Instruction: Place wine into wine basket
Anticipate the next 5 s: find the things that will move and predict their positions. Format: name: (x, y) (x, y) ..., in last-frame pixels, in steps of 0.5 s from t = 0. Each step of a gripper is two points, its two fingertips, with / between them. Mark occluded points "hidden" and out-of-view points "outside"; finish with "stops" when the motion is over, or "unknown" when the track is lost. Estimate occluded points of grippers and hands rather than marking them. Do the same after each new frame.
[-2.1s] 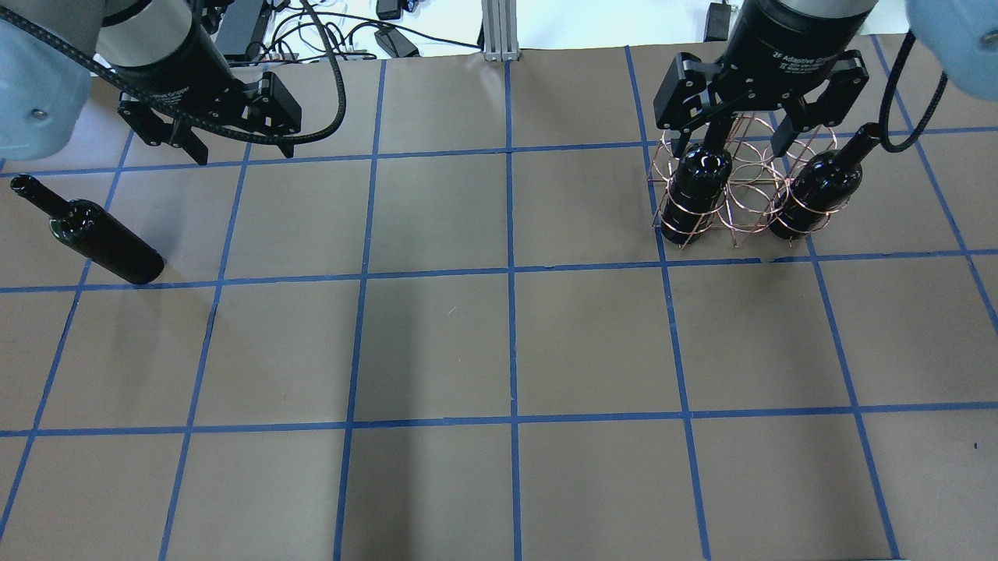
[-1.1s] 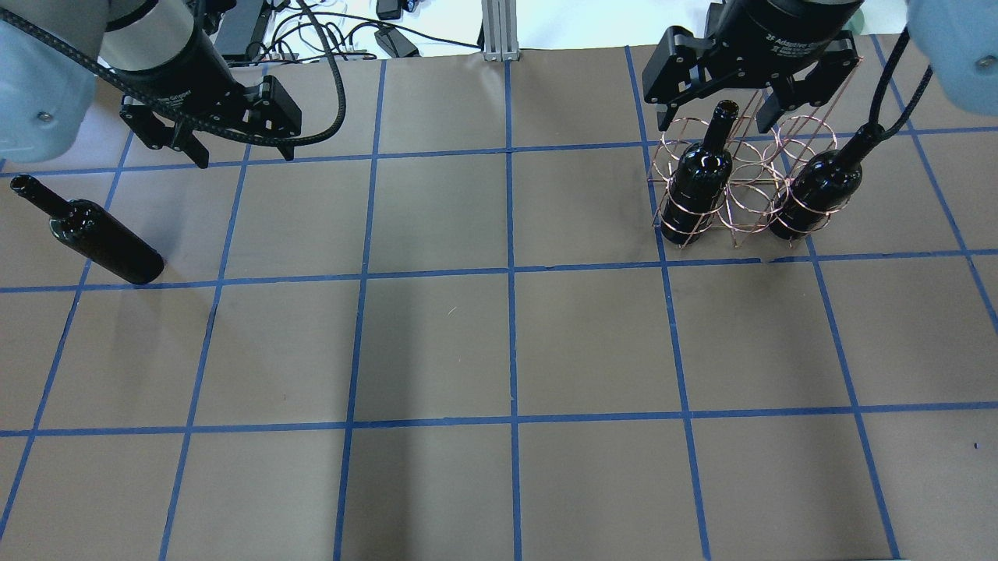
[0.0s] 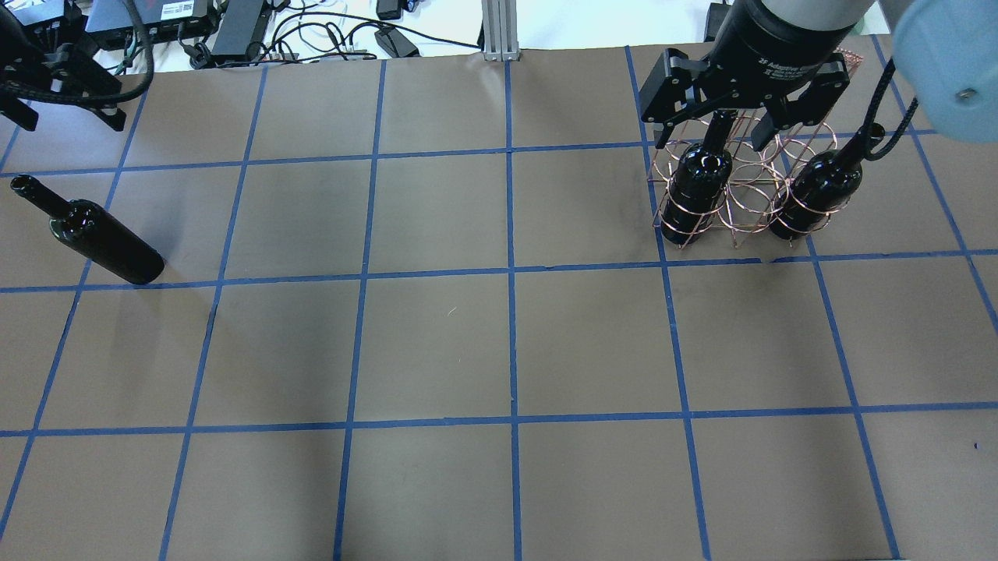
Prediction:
dark wine bottle: (98, 237) (98, 237) (98, 237) (98, 237) (98, 237) (98, 237) (98, 237) (101, 237) (105, 223) (143, 200) (204, 173)
robot's left gripper: (41, 123)/(122, 122) outside/(19, 151) outside/(12, 185) outside/(35, 194) (1, 199)/(51, 191) (10, 191)/(54, 185) (24, 194)/(55, 189) (34, 198)/(53, 194) (37, 185)/(57, 182) (73, 148)/(95, 144) (163, 117)/(187, 111)

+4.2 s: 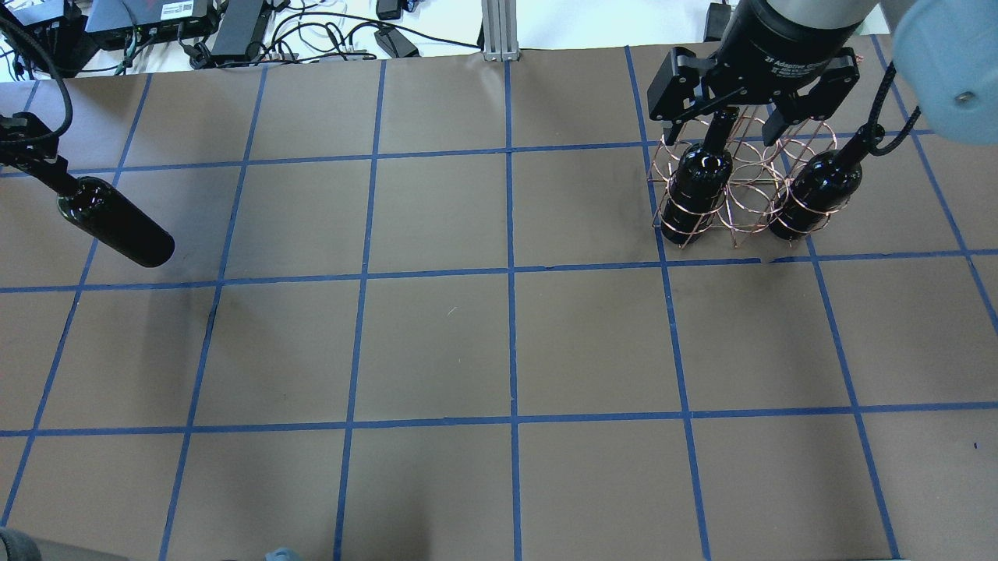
dark wine bottle: (108, 215) (169, 188) (233, 175) (304, 192) (369, 240) (405, 285) (416, 307) (415, 318) (420, 335) (424, 343) (421, 335)
robot's left gripper: (40, 173)/(61, 170) (110, 131)/(133, 126) (196, 114)/(221, 108) (272, 142)/(296, 134) (337, 202)/(362, 194) (374, 240)/(399, 234) (382, 257)/(406, 251) (383, 271)/(407, 265) (371, 283)/(411, 272) (347, 280)/(417, 261) (302, 226)/(377, 206)

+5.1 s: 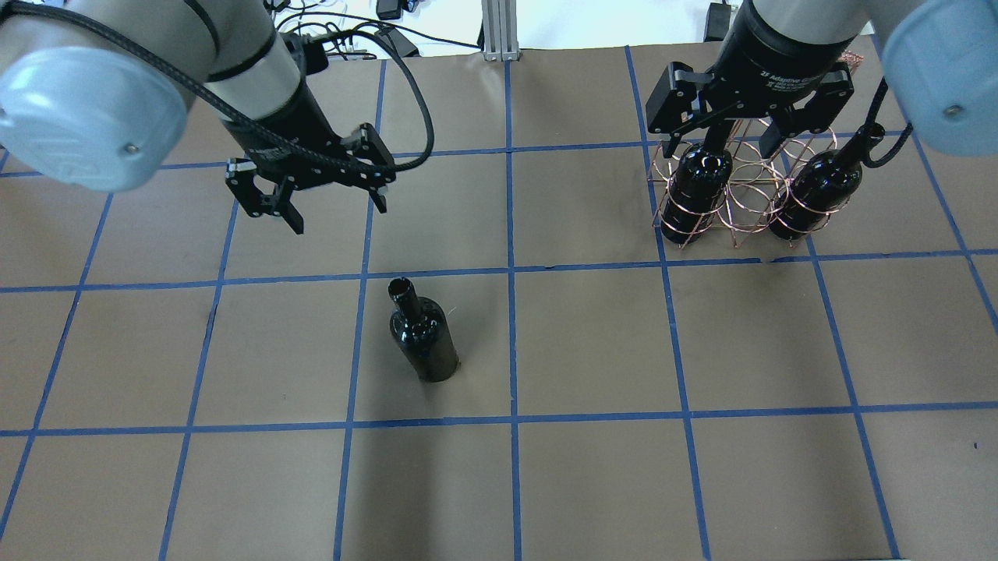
dark wine bottle: (421, 333) (421, 337) (421, 340) (421, 338) (421, 338) (421, 338) (421, 338) (419, 338) (422, 332) (482, 301) (581, 252)
robot's left gripper: (291, 217)/(367, 197) (184, 155)/(265, 139) (127, 126)/(214, 114) (131, 128)/(216, 117) (134, 136)/(219, 125) (141, 143)/(224, 133) (143, 147)/(227, 137) stops
robot's right gripper: (669, 151)/(759, 151) (645, 148)/(735, 150) (515, 164)/(601, 174) (411, 212)/(491, 227) (380, 254)/(456, 265) (379, 282)/(448, 285) (384, 294)/(438, 295) (394, 306)/(419, 307) (395, 303)/(421, 304) (444, 261)/(472, 260) (580, 185)/(610, 182)

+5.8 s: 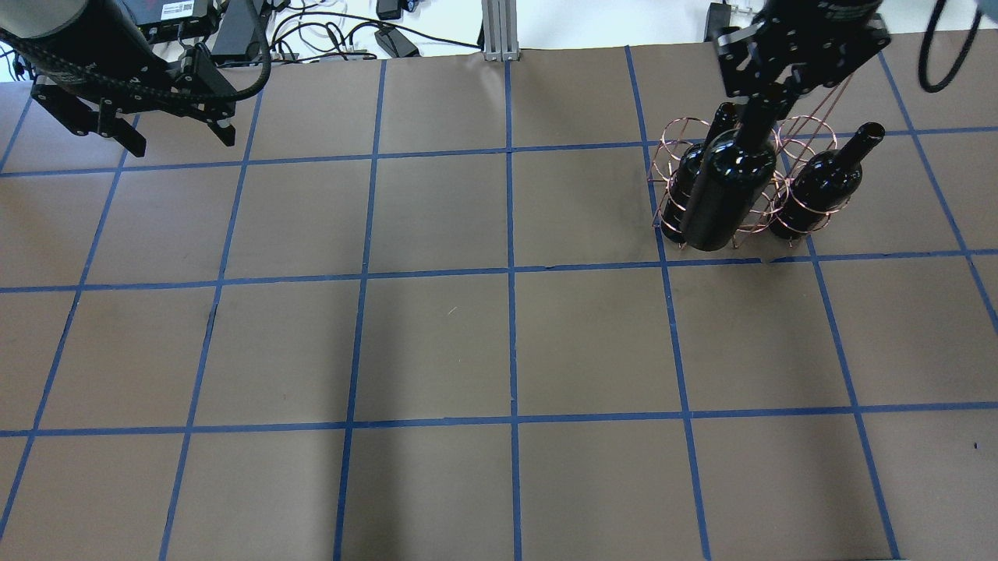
dark wine bottle: (731, 179) (791, 153) (801, 137) (791, 137) (778, 152) (765, 172) (764, 178) (763, 184) stops
robot's right gripper: (788, 105)/(821, 102) (829, 62)/(861, 58) (830, 50)/(860, 47) (818, 69)/(846, 66) (803, 81)/(829, 77) (787, 105)/(811, 100) (778, 117)/(801, 113) (779, 114)/(811, 108) (791, 104)/(869, 88) (759, 153)/(847, 135) (692, 200)/(781, 184)

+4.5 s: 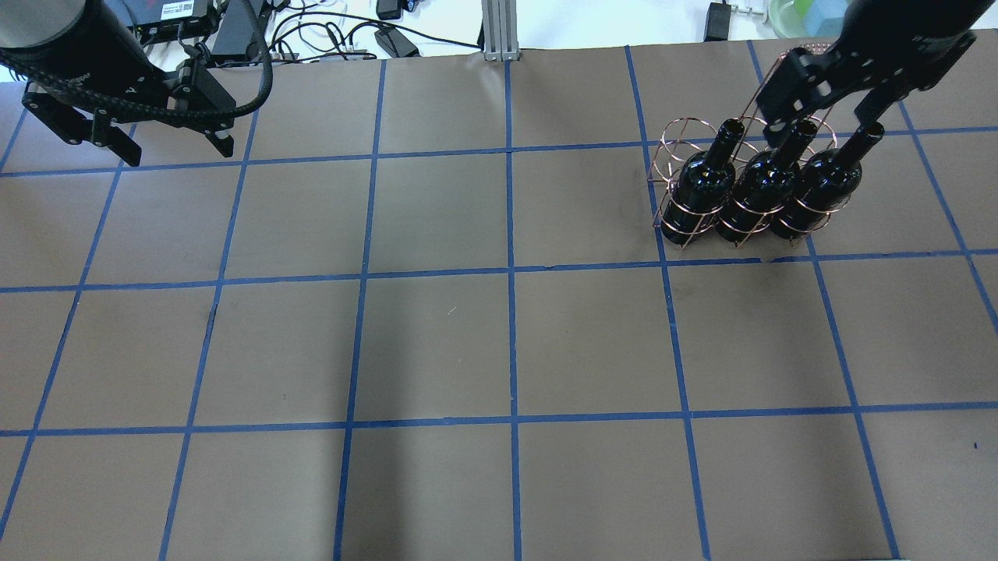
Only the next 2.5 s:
robot's right gripper: (760, 152)/(848, 133) (692, 200)/(781, 184) (700, 147)/(795, 129) (702, 143)/(799, 126) (700, 159)/(797, 145) (698, 165)/(794, 151)

